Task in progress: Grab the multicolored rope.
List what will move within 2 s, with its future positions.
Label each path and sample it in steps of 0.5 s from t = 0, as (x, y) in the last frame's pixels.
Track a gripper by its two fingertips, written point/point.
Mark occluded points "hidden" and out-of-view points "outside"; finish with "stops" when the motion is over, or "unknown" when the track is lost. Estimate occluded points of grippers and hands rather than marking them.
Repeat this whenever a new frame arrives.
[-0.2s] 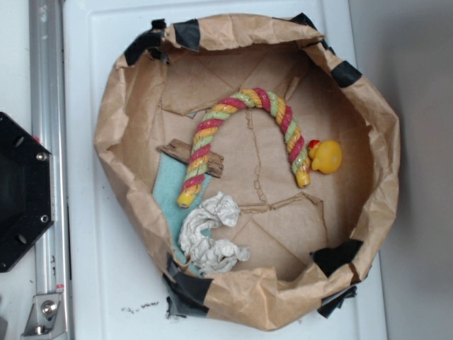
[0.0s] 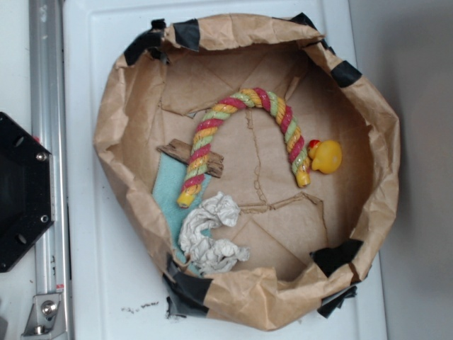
multicolored rope: (239, 133) (239, 133) (239, 133) (240, 129) (246, 118)
robot gripper: outside outside (188, 110)/(239, 127) (237, 100)/(279, 119) (275, 89)/(290, 99)

